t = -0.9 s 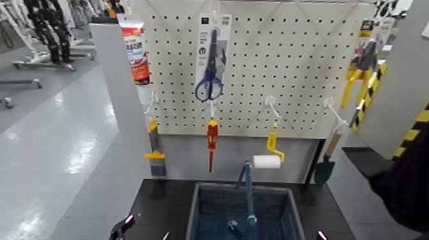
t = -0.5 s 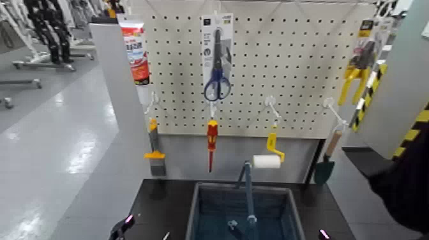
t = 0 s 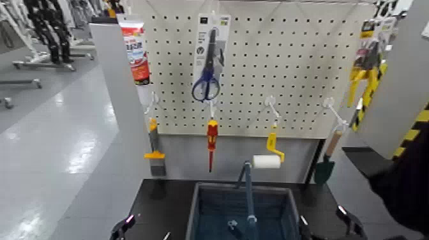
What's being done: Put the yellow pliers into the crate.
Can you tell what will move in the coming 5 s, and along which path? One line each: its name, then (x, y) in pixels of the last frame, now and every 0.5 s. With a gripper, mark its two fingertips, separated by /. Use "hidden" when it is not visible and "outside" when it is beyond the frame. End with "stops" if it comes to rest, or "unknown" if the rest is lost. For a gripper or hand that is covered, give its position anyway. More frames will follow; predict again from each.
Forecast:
yellow pliers in packaging: (367, 62) (365, 61) (362, 60) (365, 61) (359, 59) (362, 60) (363, 60) (365, 58) (367, 55) (369, 50) (370, 45)
robot's left gripper: (134, 220)/(170, 237) (136, 220)/(171, 237) (137, 219)/(173, 236) (139, 218)/(174, 235) (141, 217)/(176, 234) (143, 215)/(178, 233) stops
robot's right gripper: (301, 225)/(338, 214) (320, 195)/(357, 185) (343, 162)/(379, 154) (352, 128)/(387, 118) (358, 97)/(392, 86) (358, 81)/(382, 73) (349, 79)/(361, 70) (339, 71)/(344, 67) (340, 66)/(341, 66) (343, 56)/(344, 55) (346, 50)/(347, 48)

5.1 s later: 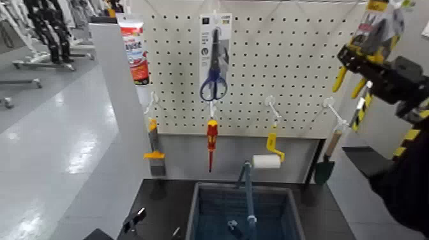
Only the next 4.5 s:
yellow pliers in packaging: (371, 44) (326, 102) (293, 154) (279, 178) (271, 197) (268, 217) (273, 222) (273, 219) stops
robot's right gripper: (341, 55)/(342, 54) (300, 111)/(300, 110) (274, 160)/(275, 159) (262, 185)/(263, 184) (258, 198)/(259, 197) (258, 207)/(265, 201) (262, 210)/(277, 197) (267, 199)/(287, 186) (278, 202)/(309, 193) (290, 236)/(329, 229)

